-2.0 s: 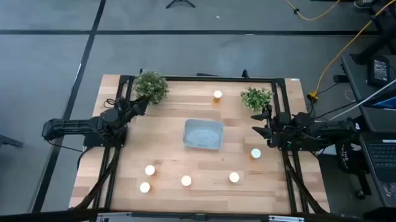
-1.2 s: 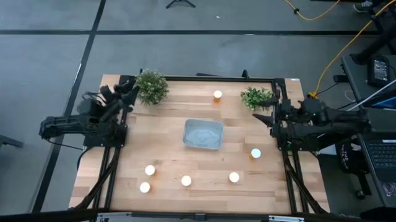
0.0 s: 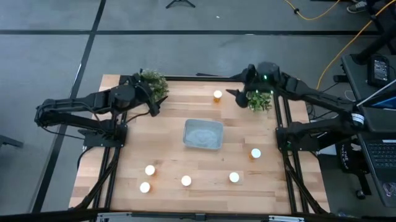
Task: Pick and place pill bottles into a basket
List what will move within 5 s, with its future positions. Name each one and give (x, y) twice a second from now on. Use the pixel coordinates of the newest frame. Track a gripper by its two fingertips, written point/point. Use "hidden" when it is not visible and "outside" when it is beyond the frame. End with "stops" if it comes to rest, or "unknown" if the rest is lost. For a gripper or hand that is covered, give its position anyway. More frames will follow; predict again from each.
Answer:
robot's left gripper: (158, 79)/(168, 95) (155, 93)/(162, 109) (156, 107)/(161, 124) (153, 106)/(156, 123) (148, 115)/(148, 129) (148, 112)/(148, 127) stops
robot's right gripper: (226, 90)/(231, 77) (222, 90)/(225, 78) (219, 90)/(221, 77) (214, 91)/(216, 78) (214, 94)/(215, 81) (216, 95)/(216, 82) (217, 100)/(218, 87) (217, 97)/(218, 85) (218, 100)/(219, 88) stops

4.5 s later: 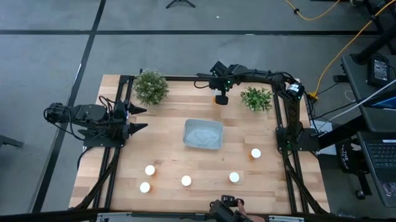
orange pill bottle with white cap: (217, 96) (217, 97) (217, 99) (214, 102) (210, 96) (213, 107) (216, 127) (213, 131) stops
robot's right gripper: (216, 100)/(218, 88) (216, 99)/(218, 89) (215, 100)/(215, 94) (212, 106)/(212, 99) (209, 98)/(209, 91) (213, 107)/(211, 98) (217, 131)/(216, 122) (212, 136)/(211, 127) (214, 135)/(213, 127) (213, 138)/(212, 127) (210, 136)/(209, 122)

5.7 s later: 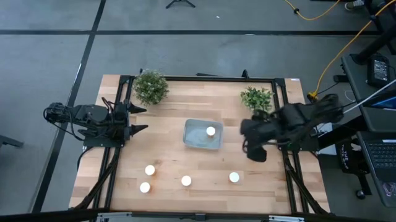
orange pill bottle with white cap: hidden (255, 154) (255, 154) (255, 154) (255, 154) (255, 154) (253, 154) (247, 155) (227, 141) (206, 126) (200, 126)
robot's left gripper: (148, 111)/(149, 126) (149, 110)/(152, 124) (152, 113)/(156, 127) (153, 114)/(156, 128) (153, 114)/(156, 128) (153, 114)/(156, 128) (153, 114)/(157, 127) (153, 114)/(157, 127) stops
robot's right gripper: (246, 147)/(249, 131) (258, 154)/(262, 141) (253, 158)/(257, 145) (253, 158)/(257, 145) (253, 161)/(257, 149) (252, 159)/(254, 149) (252, 158)/(254, 151) (247, 158)/(248, 151) (225, 126)/(225, 117) (201, 123)/(199, 114) (199, 133)/(197, 126)

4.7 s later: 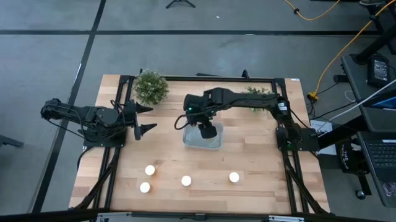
orange pill bottle with white cap: (210, 133) (212, 132) (215, 131) (217, 130) stops
orange pill bottle with white cap: (199, 123) (200, 129) (202, 130) (203, 128) stops
robot's left gripper: (154, 109)/(158, 124) (154, 109)/(158, 124) (154, 110)/(158, 124) (154, 110)/(158, 125) (154, 110)/(158, 124) (155, 111)/(157, 126) (155, 112)/(158, 127) (159, 117)/(156, 136) (150, 142)/(146, 160) (151, 155)/(152, 173) (149, 158)/(153, 176)
robot's right gripper: (200, 128)/(197, 120) (201, 136)/(199, 129) (203, 136)/(201, 129) (202, 133)/(201, 126) (205, 133)/(204, 125) (205, 132)/(203, 122) (204, 118)/(203, 107) (236, 106)/(238, 93) (250, 109)/(253, 98) (241, 111)/(244, 99) (242, 113)/(244, 100)

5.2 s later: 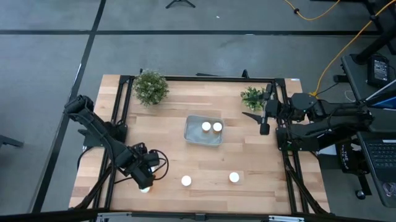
orange pill bottle with white cap: (150, 171) (150, 171) (150, 171) (150, 171) (155, 165) (161, 159) (167, 149) (177, 129) (186, 121) (191, 124) (195, 127)
robot's left gripper: (149, 159)/(152, 176) (150, 163)/(154, 179) (150, 163)/(155, 179) (151, 167)/(154, 176) (152, 167)/(154, 175) (157, 163)/(160, 170) (166, 144)/(168, 152) (178, 119)/(179, 128) (190, 115)/(189, 123) (192, 121)/(190, 128) (197, 122)/(195, 130)

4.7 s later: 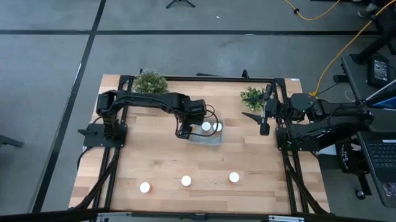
robot's left gripper: (193, 122)/(191, 130) (197, 123)/(195, 130) (197, 122)/(195, 128) (197, 122)/(195, 130) (197, 124)/(196, 131) (197, 123)/(196, 131) (196, 122)/(195, 132) (202, 114)/(200, 126) (195, 93)/(198, 108) (165, 78)/(175, 92) (146, 88)/(153, 107)
robot's right gripper: (242, 113)/(244, 101) (242, 113)/(244, 101) (242, 114)/(244, 101) (242, 114)/(244, 101) (242, 114)/(244, 101) (242, 114)/(244, 102) (242, 117)/(243, 104) (242, 118)/(243, 106) (248, 139)/(244, 127) (242, 155)/(237, 139) (230, 176)/(228, 159)

